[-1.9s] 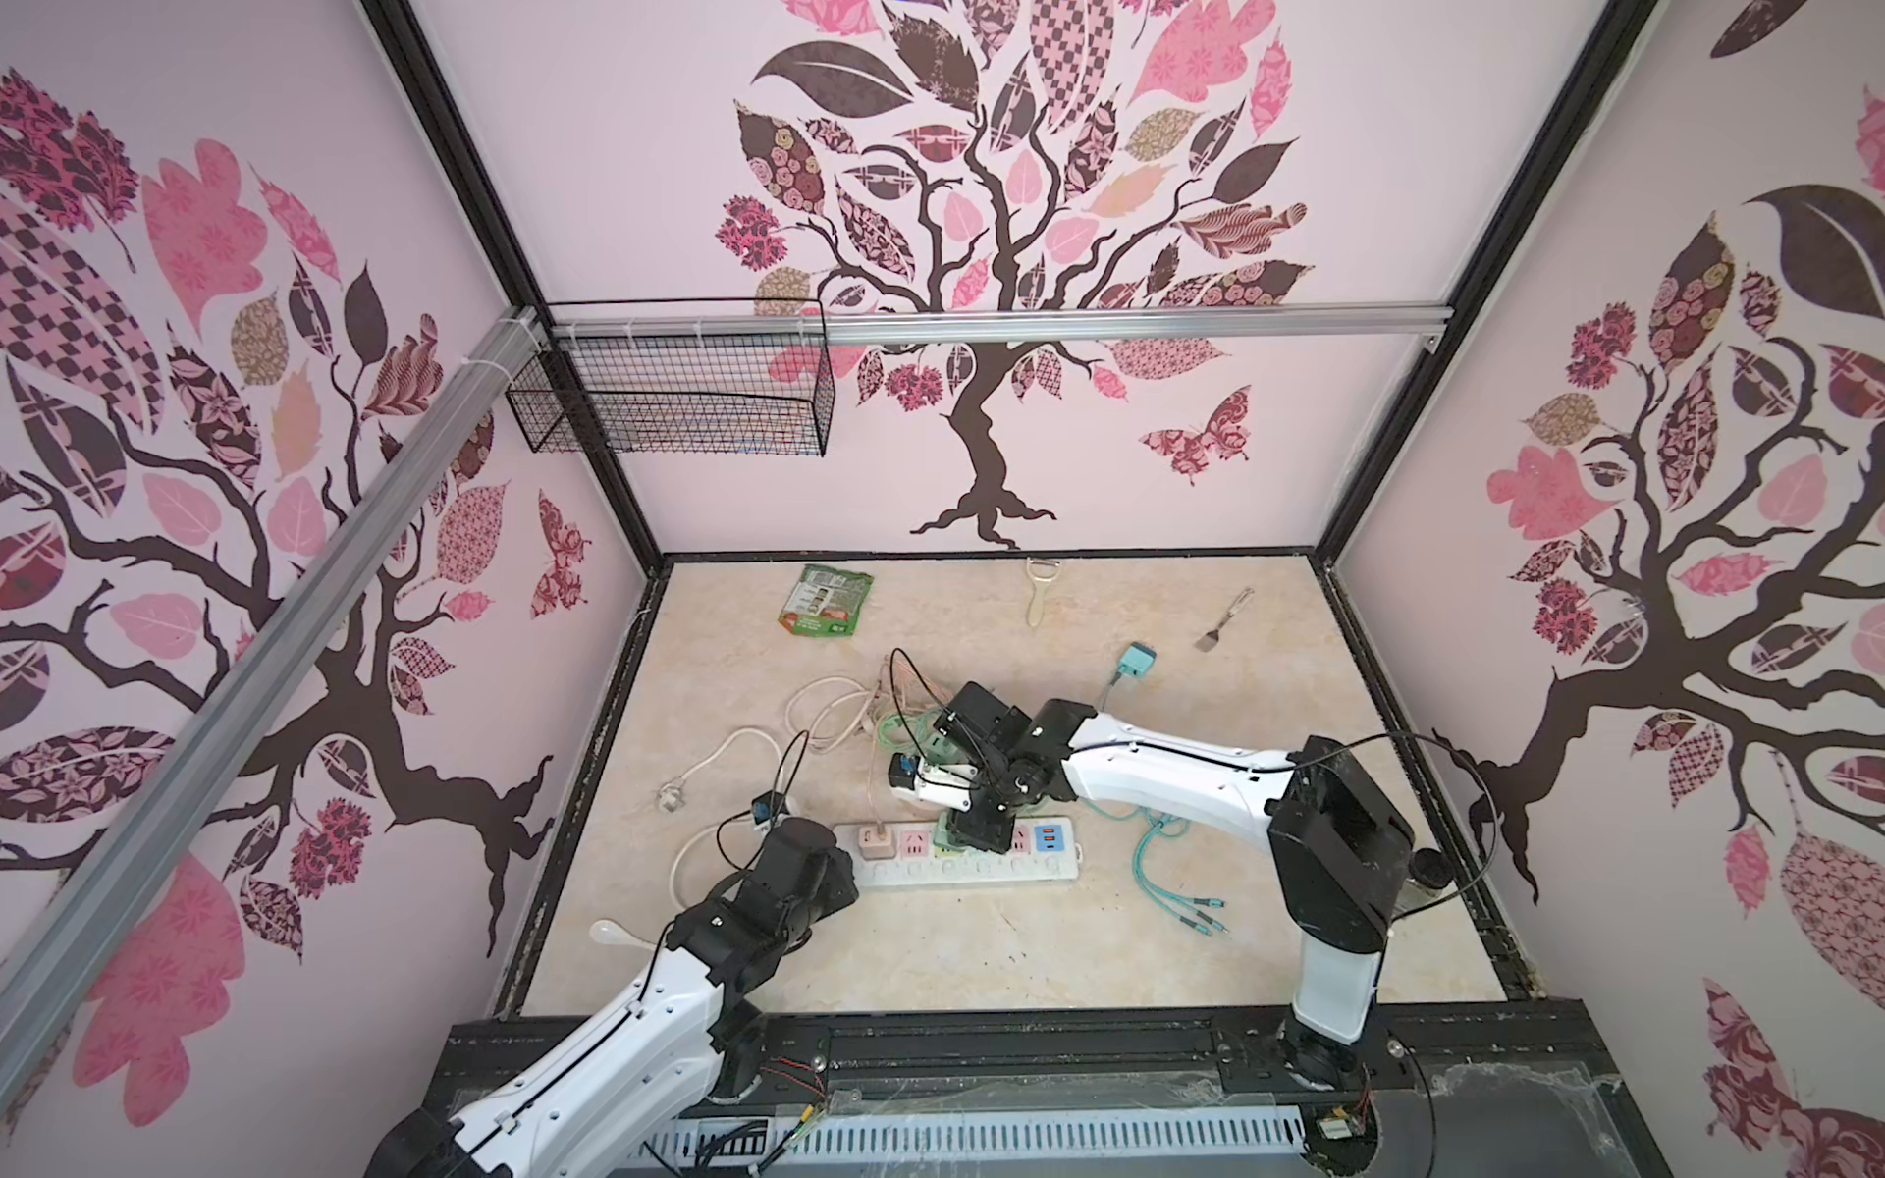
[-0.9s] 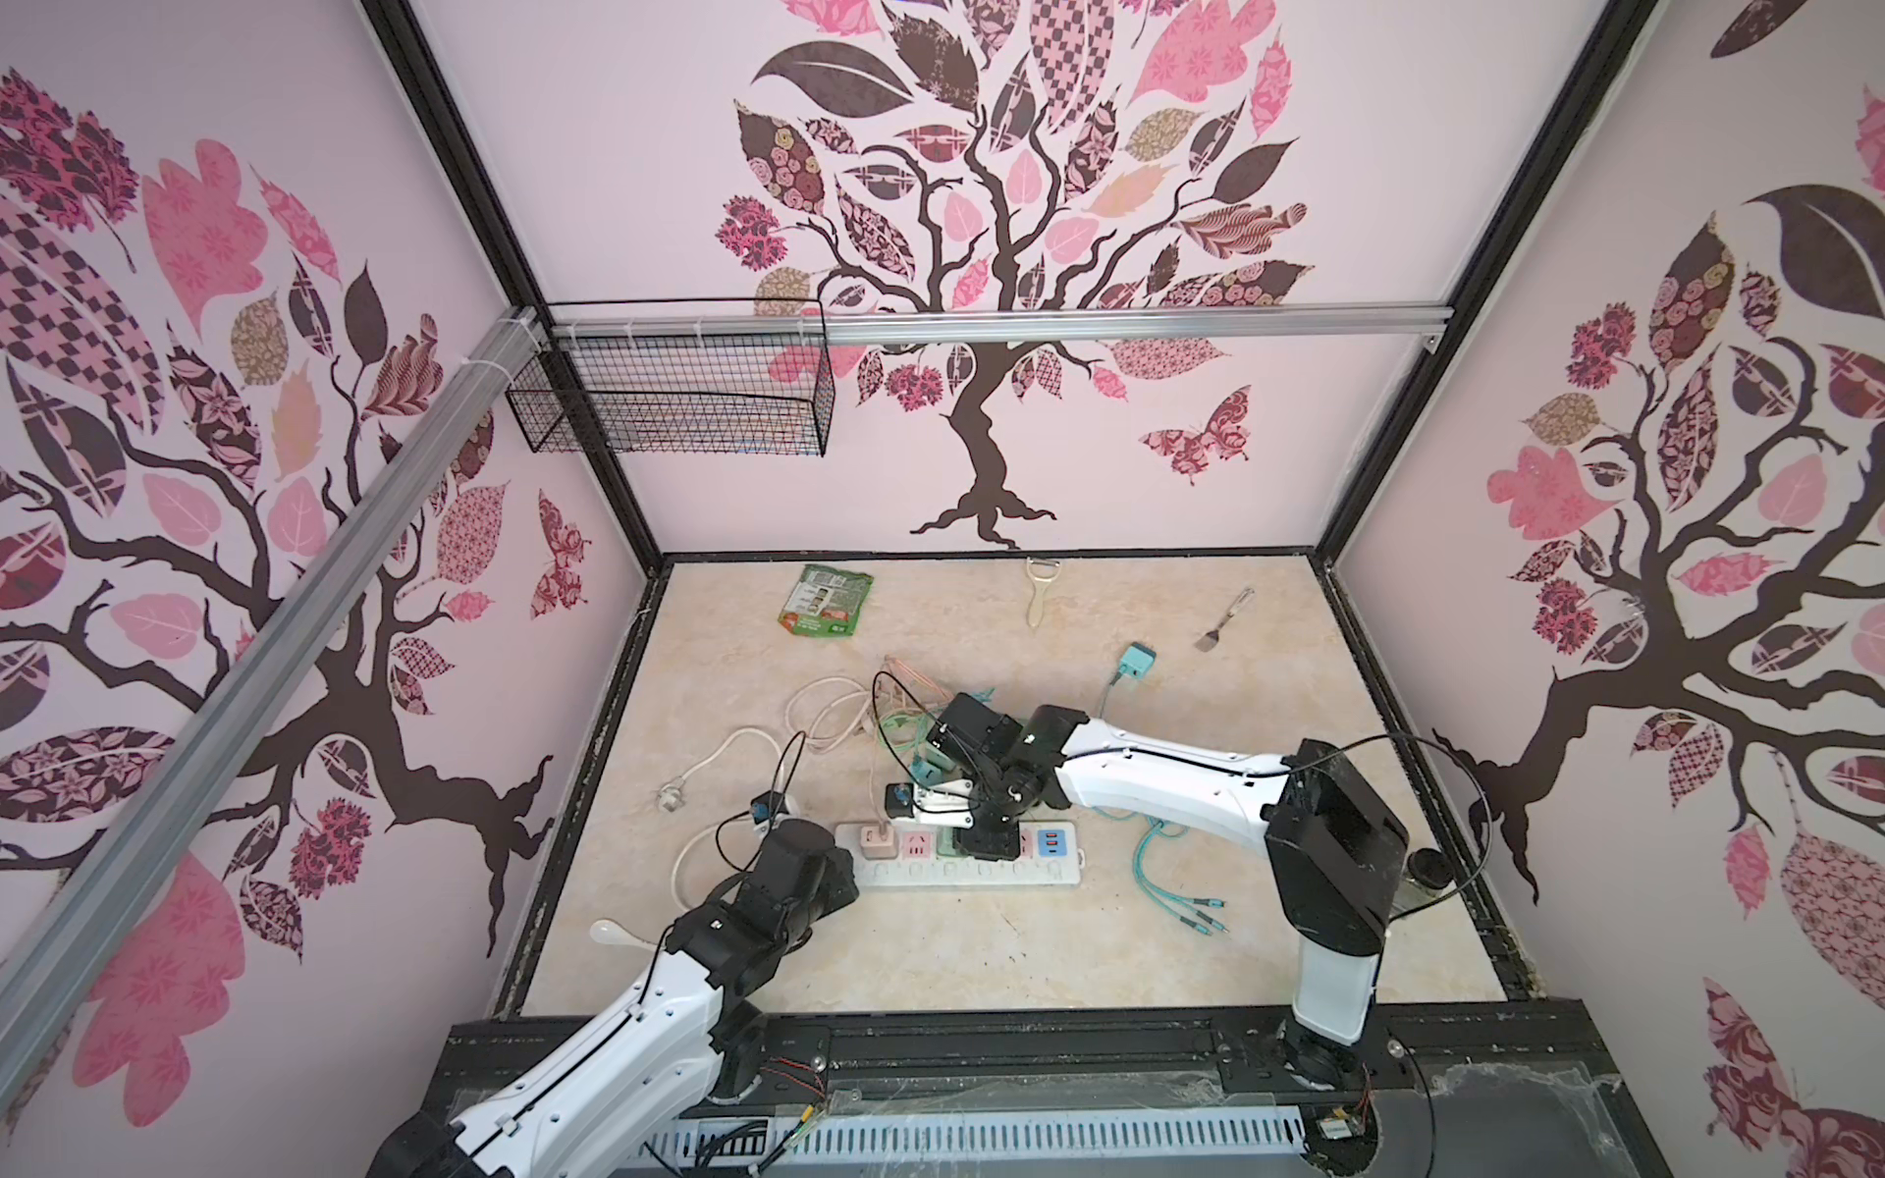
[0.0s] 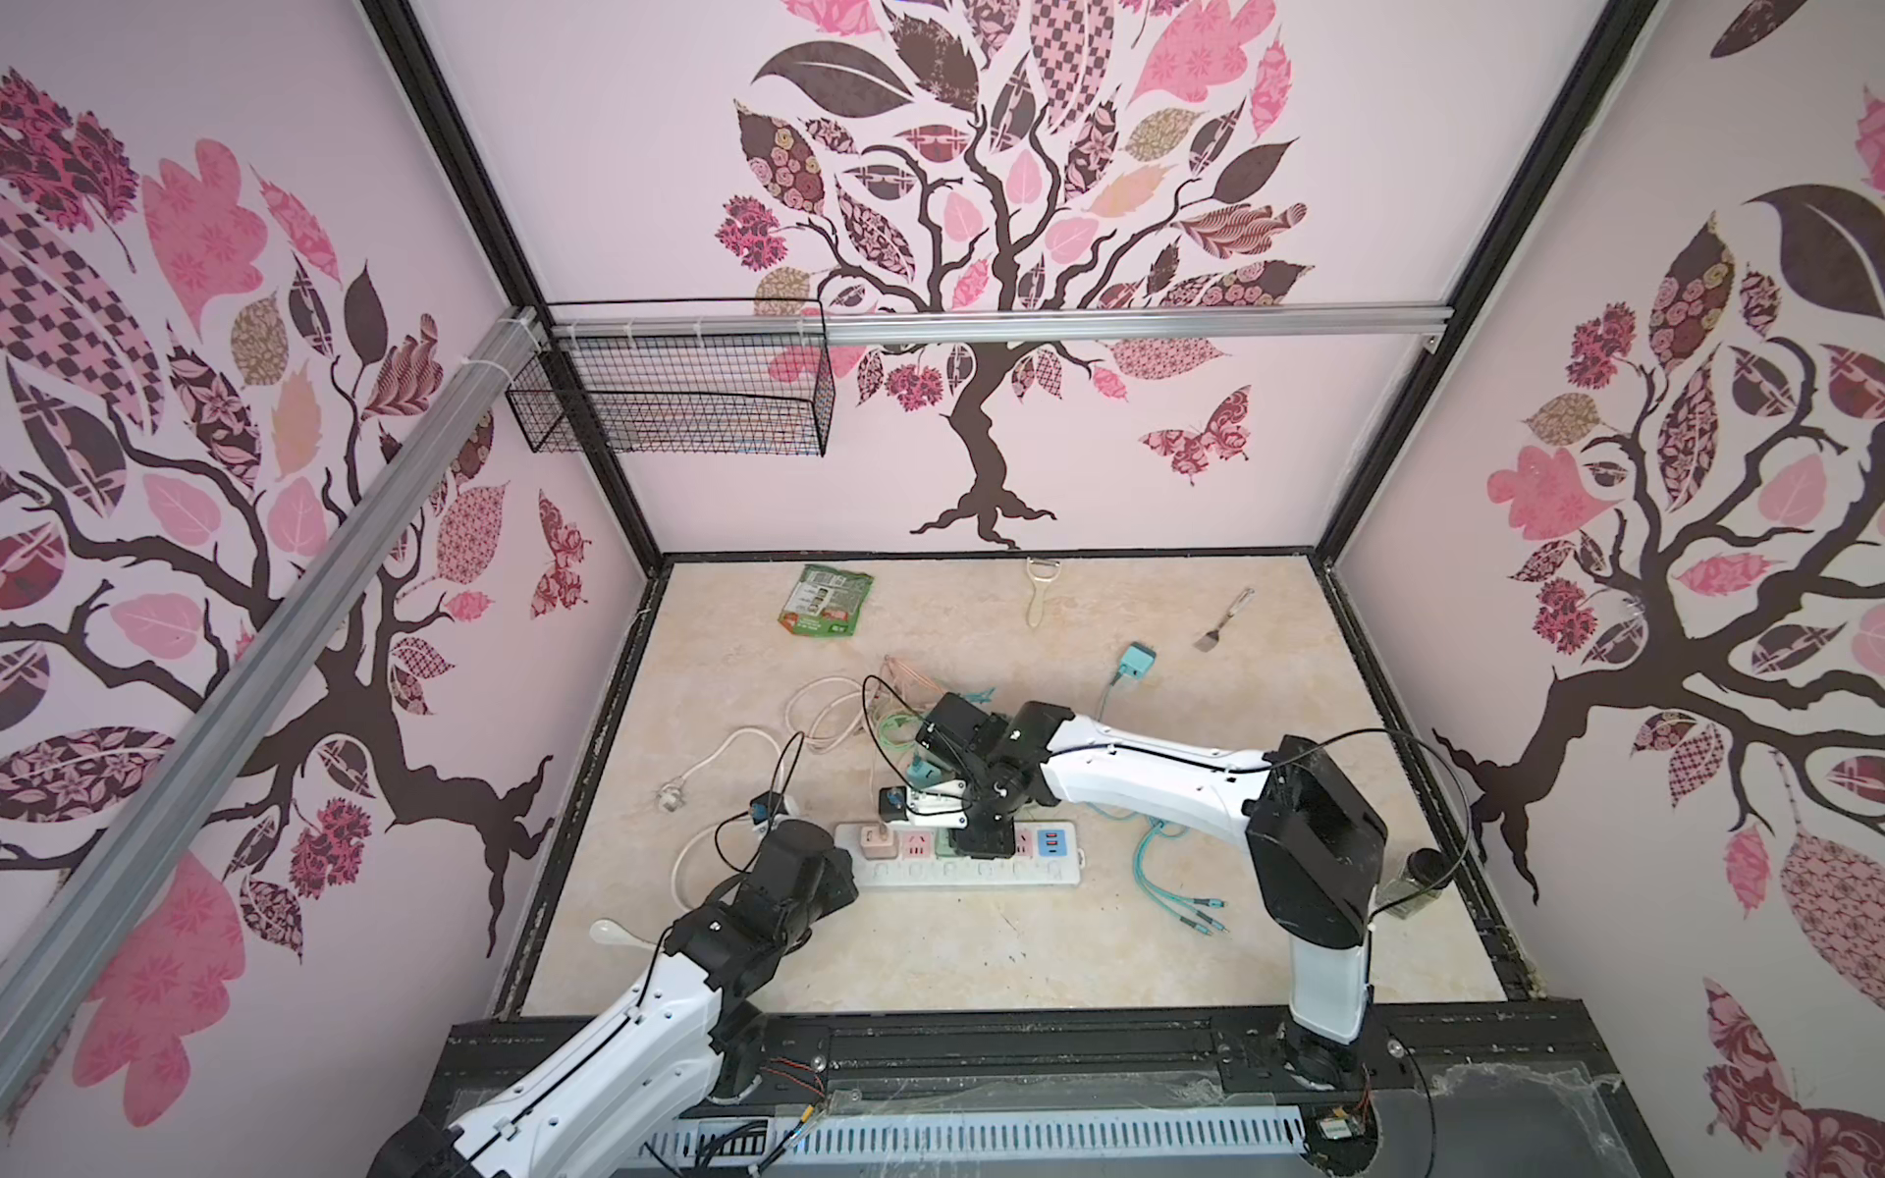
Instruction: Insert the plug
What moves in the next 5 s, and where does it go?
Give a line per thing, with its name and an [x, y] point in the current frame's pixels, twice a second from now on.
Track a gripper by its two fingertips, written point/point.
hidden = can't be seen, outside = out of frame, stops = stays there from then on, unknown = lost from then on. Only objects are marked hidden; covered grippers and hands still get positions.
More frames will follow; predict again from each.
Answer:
robot's right gripper: [961, 852]/[960, 831] [960, 853]/[959, 832] [957, 854]/[956, 834] [957, 854]/[956, 833] [955, 855]/[955, 834] [948, 874]/[950, 835] [957, 884]/[963, 832] [973, 920]/[978, 864] [987, 954]/[988, 899] [999, 856]/[1011, 786] [1056, 716]/[1109, 691]

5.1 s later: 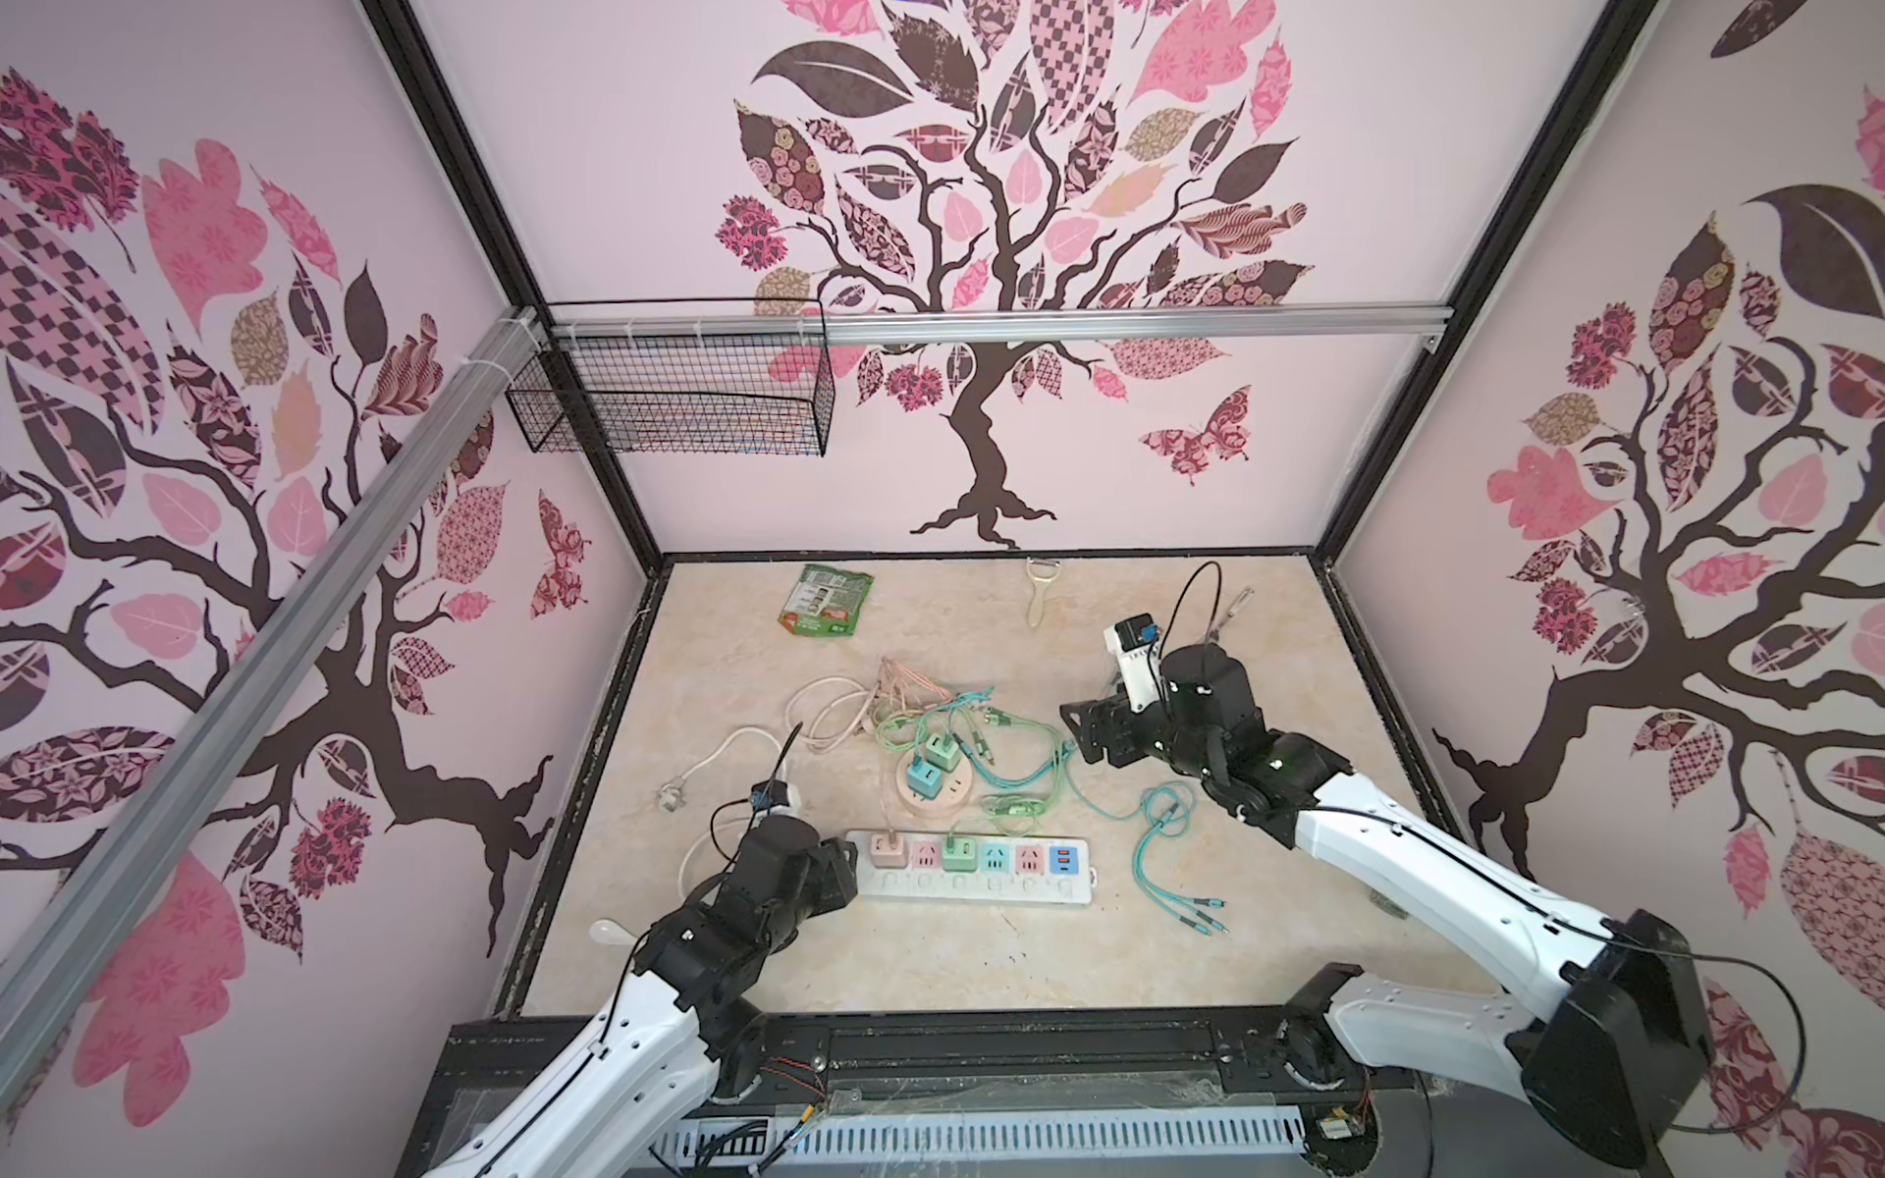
teal plug with cable: [1134, 660] [1134, 660] hidden hidden hidden hidden hidden [1111, 660] [1087, 670] [1063, 714] [1036, 754]
robot's left gripper: [817, 862]/[855, 851] [812, 823]/[854, 812] [809, 795]/[862, 793] [810, 793]/[866, 798] [807, 791]/[863, 796] [803, 790]/[859, 794] [801, 789]/[858, 793] [804, 791]/[861, 794] [855, 782]/[907, 790] [923, 762]/[966, 777] [979, 771]/[1013, 787]
robot's right gripper: [1065, 708]/[1120, 689] [1111, 684]/[1162, 688] [1107, 664]/[1157, 671] [1111, 654]/[1155, 665] [1117, 651]/[1152, 662] [1123, 652]/[1148, 661] [1122, 673]/[1148, 678] [1108, 656]/[1134, 655] [1084, 686]/[1108, 676] [1057, 742]/[1077, 723] [1030, 778]/[1045, 753]

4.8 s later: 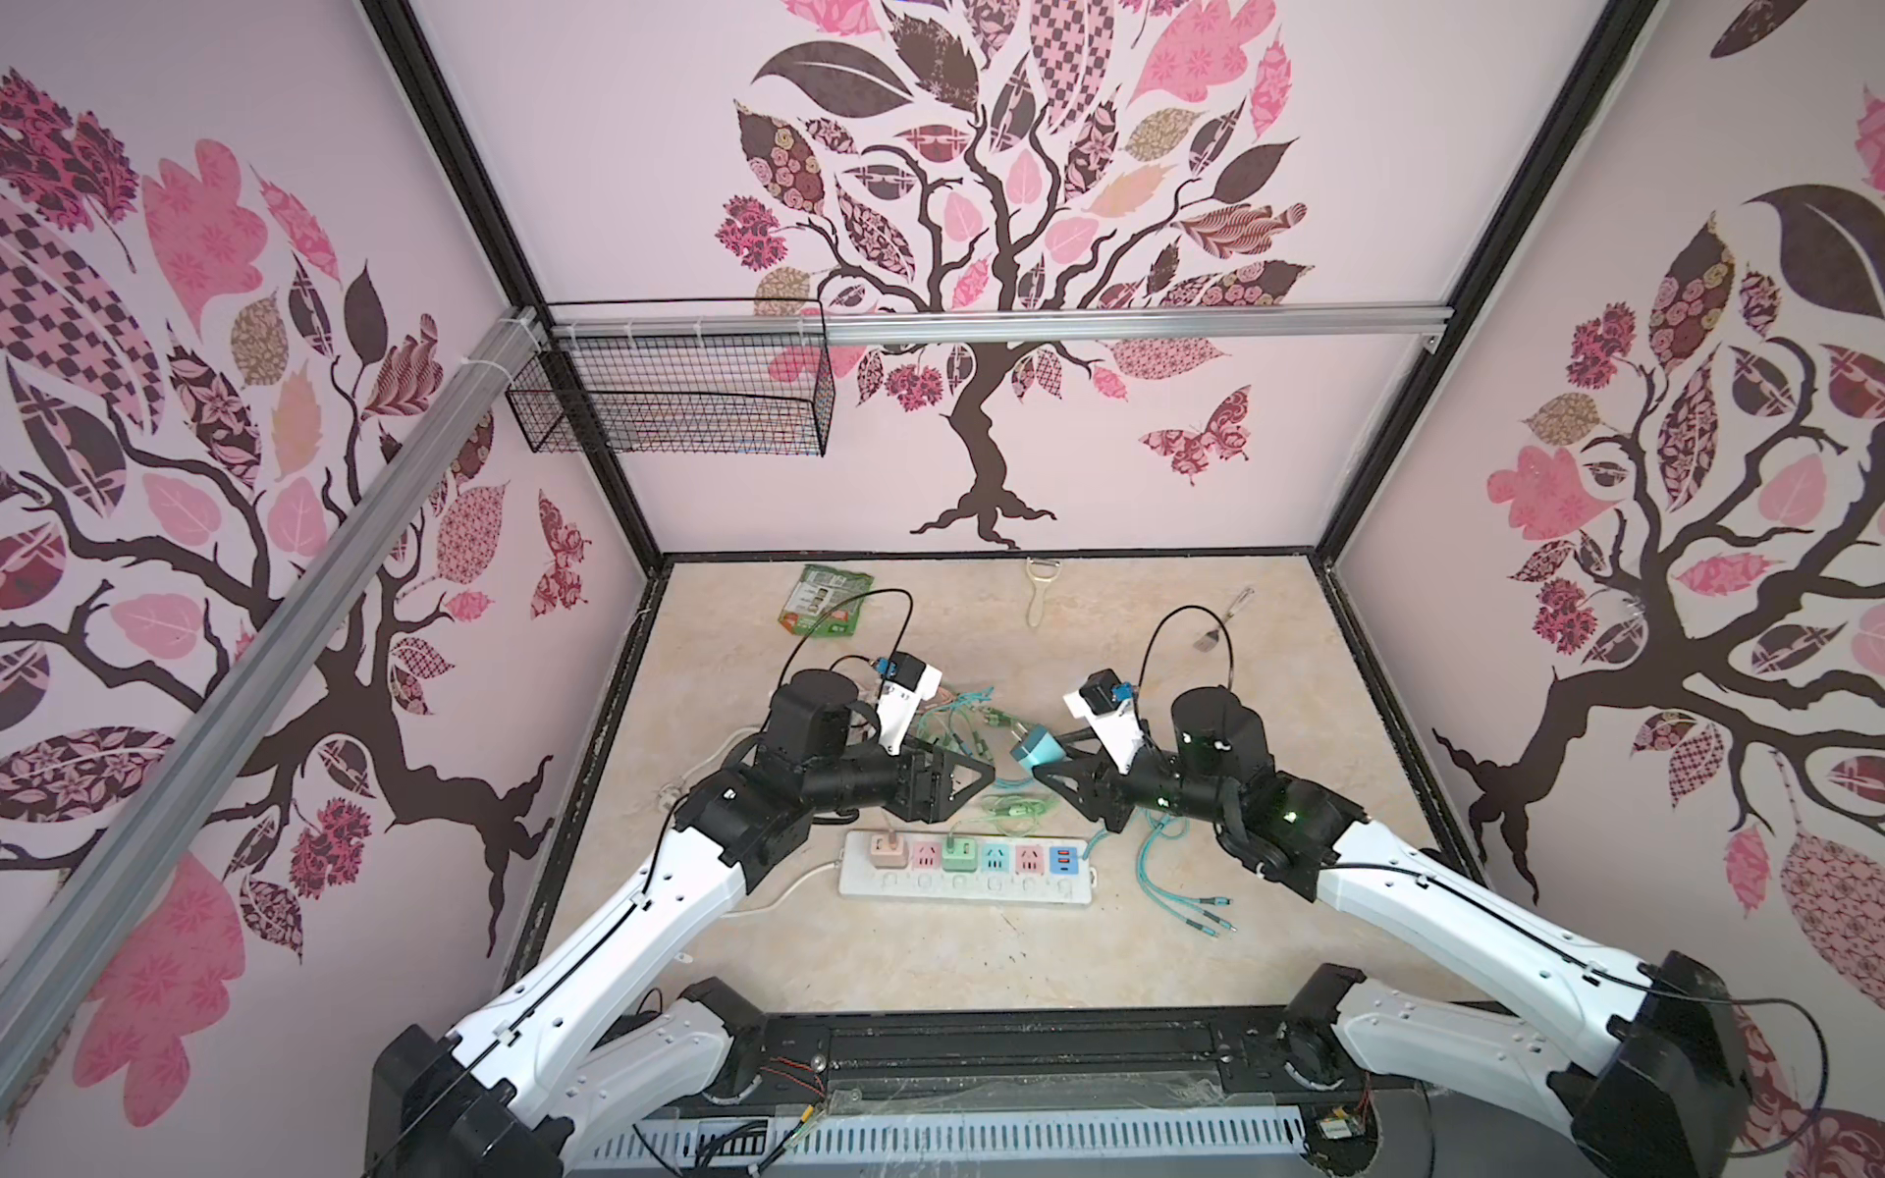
teal plug with cable: [1040, 748] [1031, 763] [1034, 769] [1034, 767] [1032, 759] [1018, 742] [1005, 719] [1001, 713] stops
robot's left gripper: [954, 758]/[992, 774] [1003, 777]/[1034, 791] [1011, 773]/[1030, 780] [1014, 773]/[1028, 777] [1014, 751]/[1025, 758] [1004, 744]/[1013, 752] [988, 717]/[999, 724] [996, 713]/[1007, 719] [984, 715]/[992, 721] stops
robot's right gripper: [1035, 770]/[1051, 746] [1024, 788]/[1039, 760] [1022, 795]/[1035, 766] [1022, 797]/[1039, 764] [1036, 803]/[1053, 761] [1037, 795]/[1037, 772] [1049, 791]/[1047, 769] [1031, 794]/[1029, 775] [1021, 761]/[1019, 749] [1009, 730]/[1008, 719] [997, 722]/[997, 714]

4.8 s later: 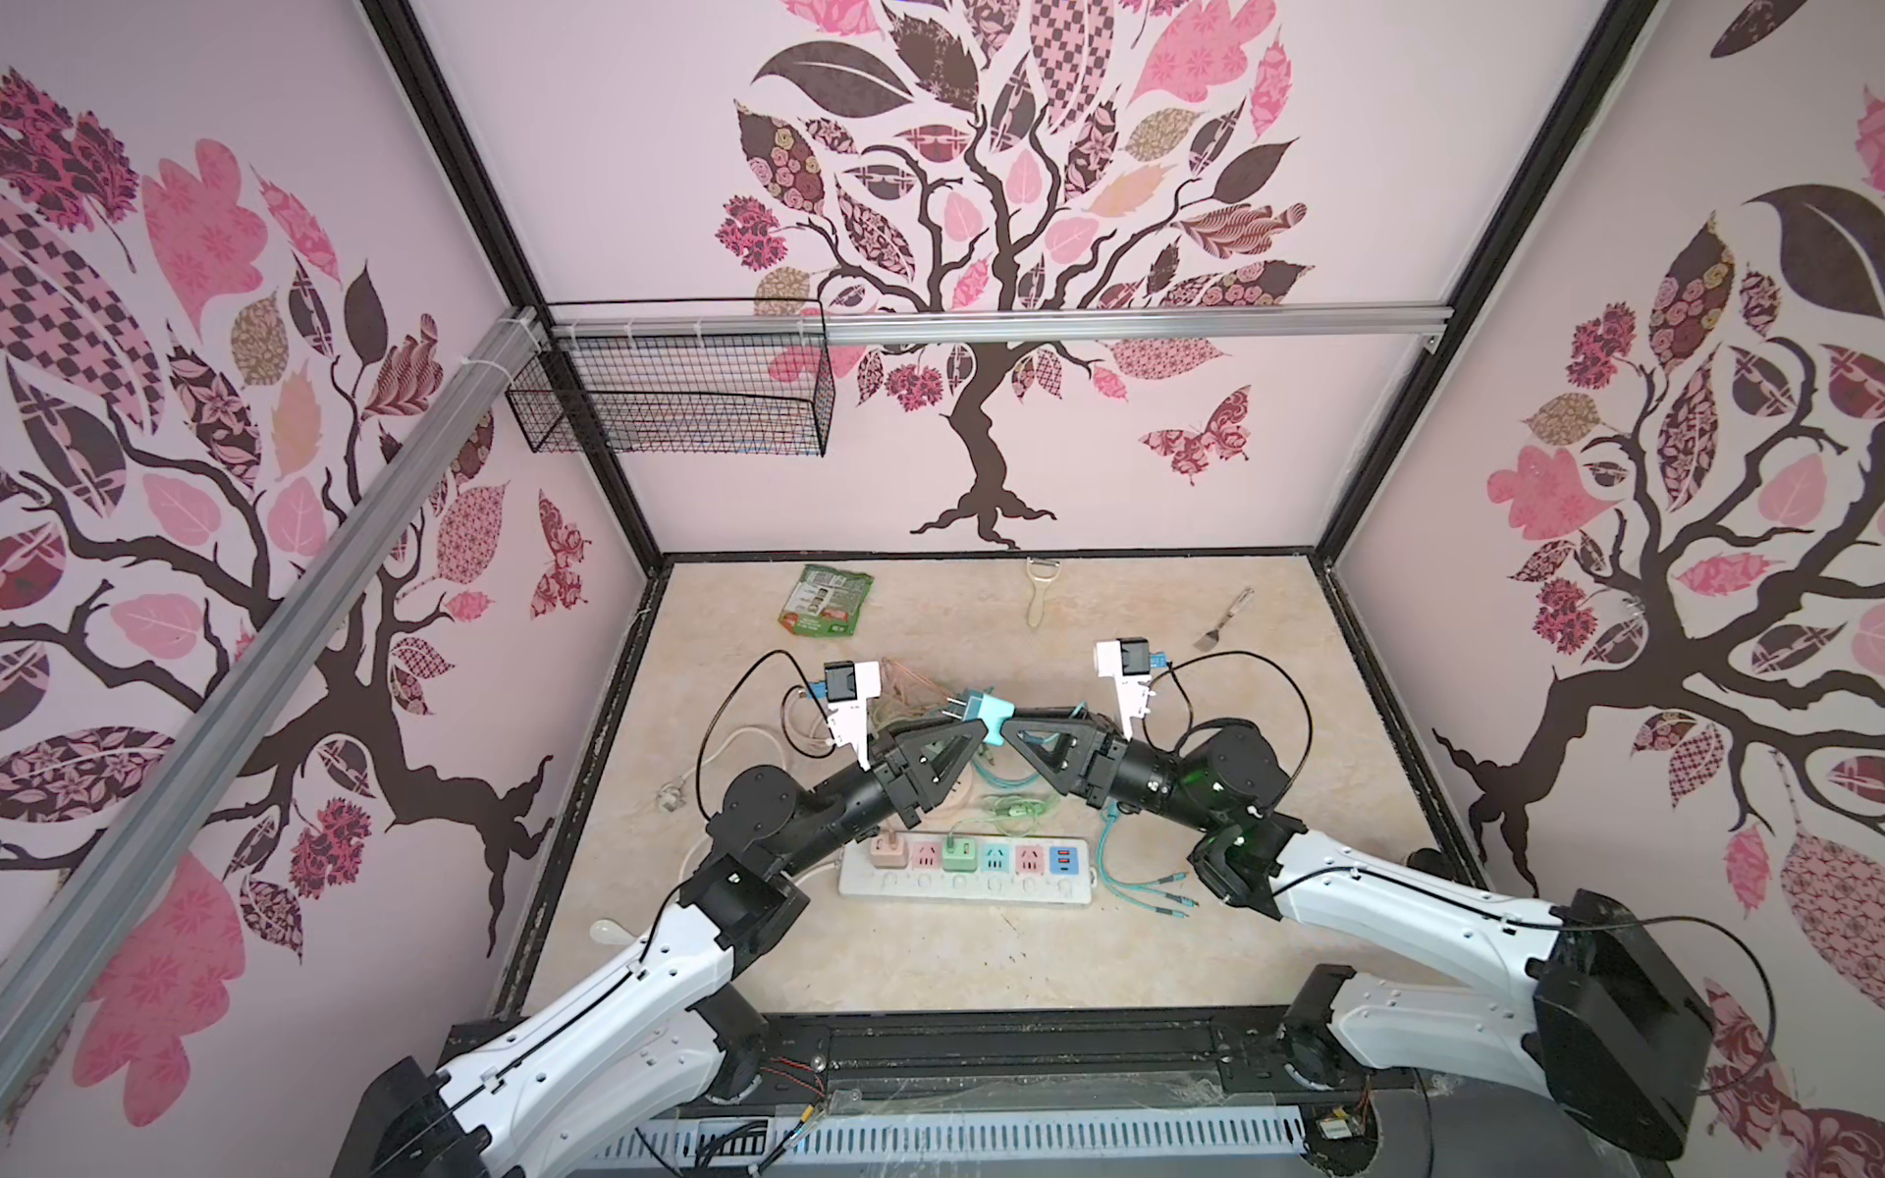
teal plug with cable: [990, 716] [988, 720] [987, 724] [1003, 717] [1025, 716] [1044, 756] [1051, 799] [1062, 830] [1054, 855] [1039, 861] [1032, 857]
robot's left gripper: [976, 721]/[983, 728] [977, 721]/[984, 728] [976, 726]/[983, 734] [951, 753]/[969, 766] [878, 797]/[911, 796] [814, 827]/[851, 813] [817, 850]/[854, 834] [830, 860]/[864, 845] [840, 856]/[863, 845] stops
robot's right gripper: [1003, 726]/[1002, 716] [996, 716]/[994, 708] [997, 719]/[995, 712] [999, 712]/[1002, 703] [1030, 714]/[1042, 704] [1047, 754]/[1061, 742] [1047, 804]/[1061, 790] [1065, 823]/[1078, 809] [1052, 858]/[1063, 842] [1039, 858]/[1048, 840] [1034, 863]/[1040, 842]

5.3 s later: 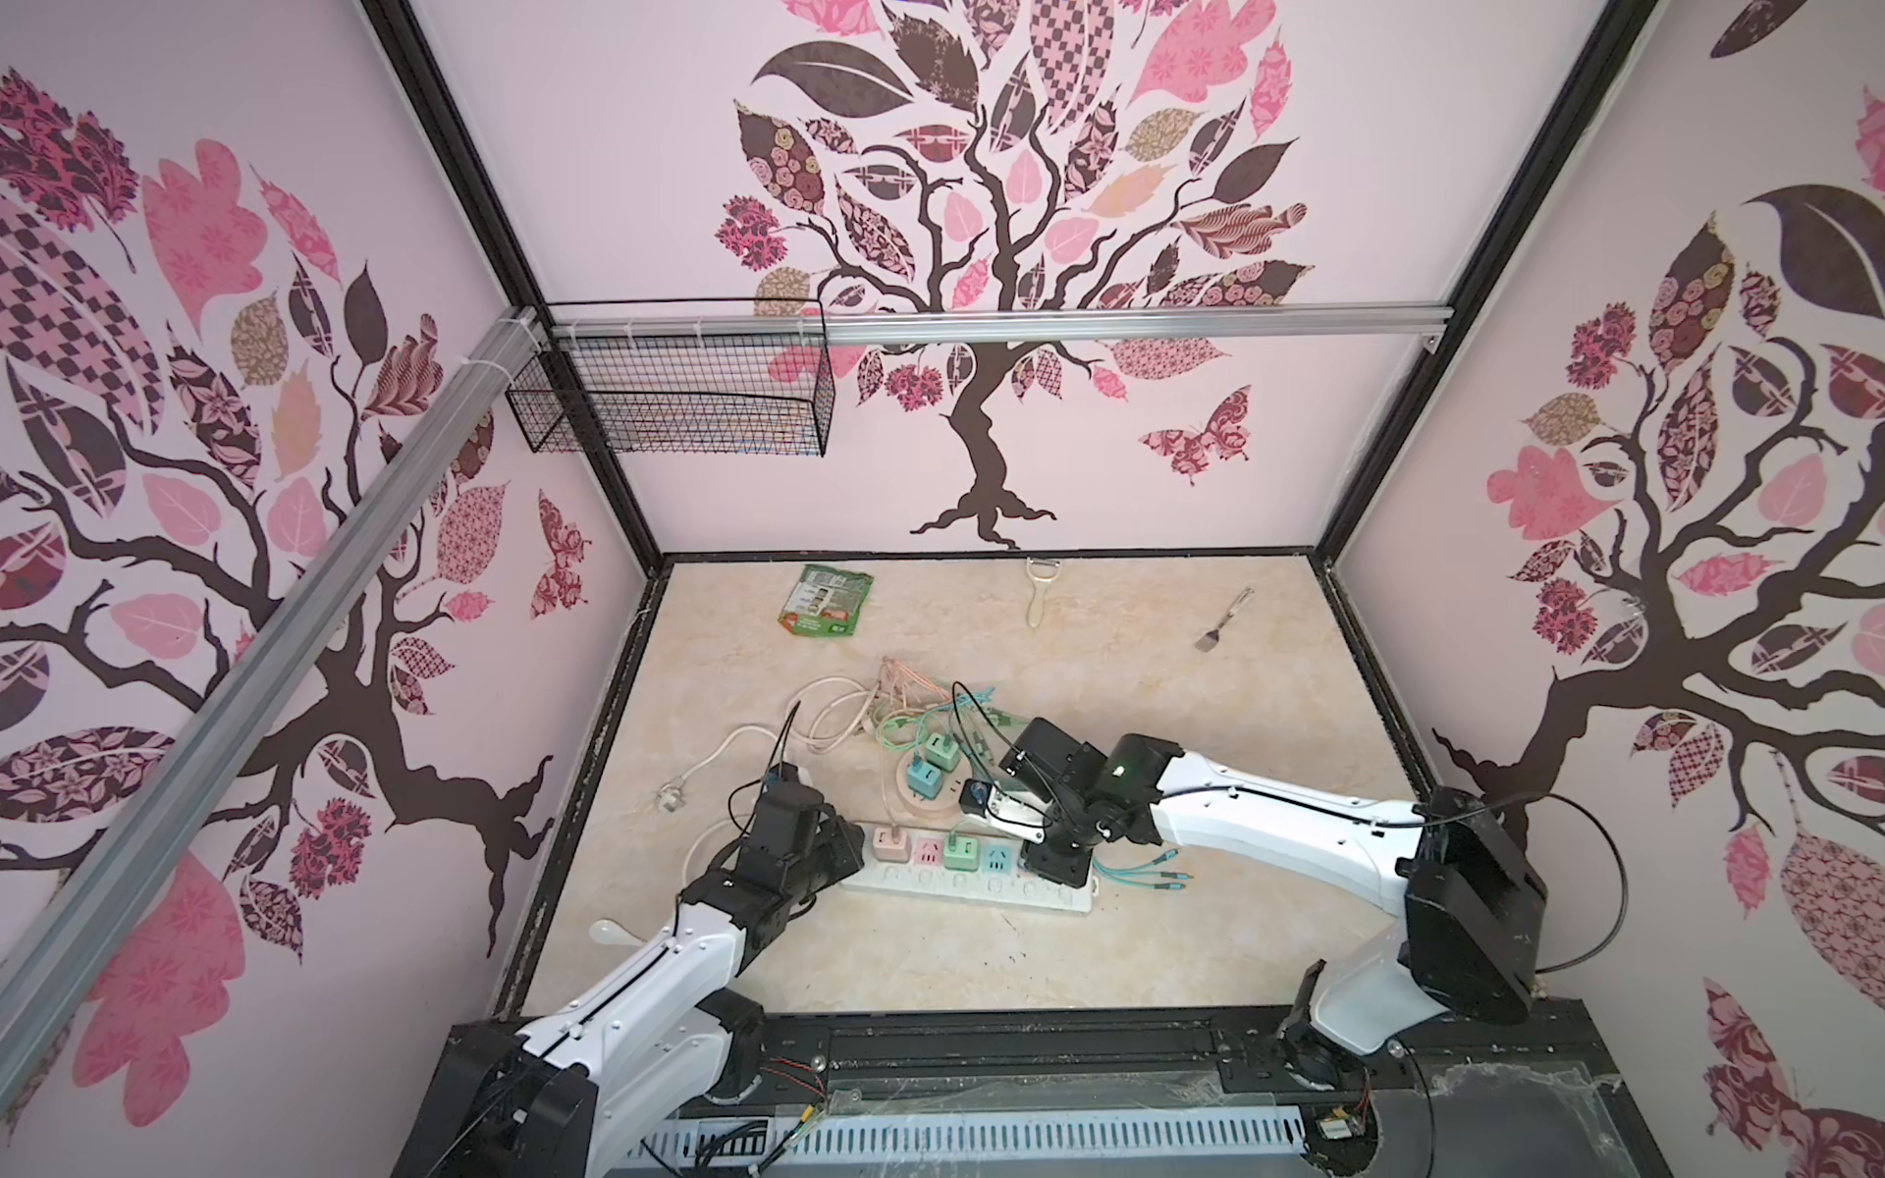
robot's left gripper: [847, 841]/[863, 833] [847, 840]/[863, 832] [846, 842]/[861, 834] [842, 843]/[858, 834] [838, 845]/[857, 835] [827, 837]/[861, 821] [800, 765]/[850, 749] [743, 718]/[814, 707] [710, 717]/[781, 701] stops
robot's right gripper: [1034, 861]/[1040, 840] [1031, 867]/[1035, 845] [1028, 869]/[1030, 847] [1028, 869]/[1031, 847] [1022, 881]/[1030, 836] [1028, 882]/[1045, 825] [1046, 846]/[1089, 783] [1147, 720]/[1227, 705] [1233, 729]/[1311, 745] [1210, 719]/[1284, 727] [1202, 701]/[1272, 705]

